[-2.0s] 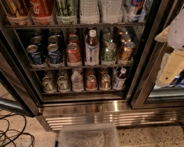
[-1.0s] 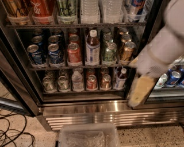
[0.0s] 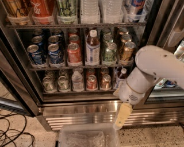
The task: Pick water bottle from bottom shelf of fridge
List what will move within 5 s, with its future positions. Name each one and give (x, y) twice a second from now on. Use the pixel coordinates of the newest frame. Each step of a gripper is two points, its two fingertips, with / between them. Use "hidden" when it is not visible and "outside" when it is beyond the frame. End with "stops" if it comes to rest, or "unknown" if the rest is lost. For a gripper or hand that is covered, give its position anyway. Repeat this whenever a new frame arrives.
robot gripper: (116, 129)/(113, 94) (110, 139)/(111, 104) (106, 143)/(109, 110) (103, 145)/(108, 114) (100, 143)/(107, 112) (98, 142)/(106, 110) (92, 138)/(102, 105) (86, 136)/(99, 104) (80, 134)/(96, 103) (76, 132)/(95, 102) (72, 130)/(93, 100)

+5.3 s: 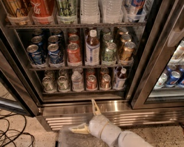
robot gripper: (69, 129)/(93, 99) (63, 121)/(88, 93) (61, 115)/(88, 91) (61, 110)/(90, 91) (62, 106)/(92, 91) (62, 103)/(84, 91) (61, 103)/(80, 92) (60, 103)/(79, 91) (61, 99)/(81, 89) (61, 95)/(81, 85) (61, 92)/(80, 81)

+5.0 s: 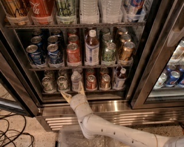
clear water bottle: (77, 81) (77, 81) (77, 81) (77, 81) (77, 81) (77, 81) (77, 81) (76, 81) (76, 81) (77, 84) (76, 87)
robot gripper: (61, 92)/(80, 81) (62, 91)/(82, 81) (64, 90)/(84, 83) (67, 88)/(84, 84) (68, 87)/(83, 83) (68, 83)/(84, 80) (68, 82)/(83, 78) (69, 81)/(83, 78) (70, 81)/(82, 78) (70, 84)/(83, 81) (69, 87)/(82, 83)

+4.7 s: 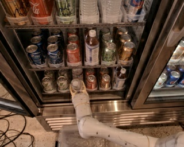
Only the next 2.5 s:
clear water bottle: (77, 85) (75, 89) (73, 94) (78, 94) (93, 84) (112, 63)
clear water bottle: (77, 74) (77, 77) (76, 82) stops
robot gripper: (70, 85)/(83, 82) (68, 89)/(82, 84) (66, 94)/(80, 89) (69, 95)/(84, 87) (83, 86)/(100, 77) (101, 66)/(122, 57)

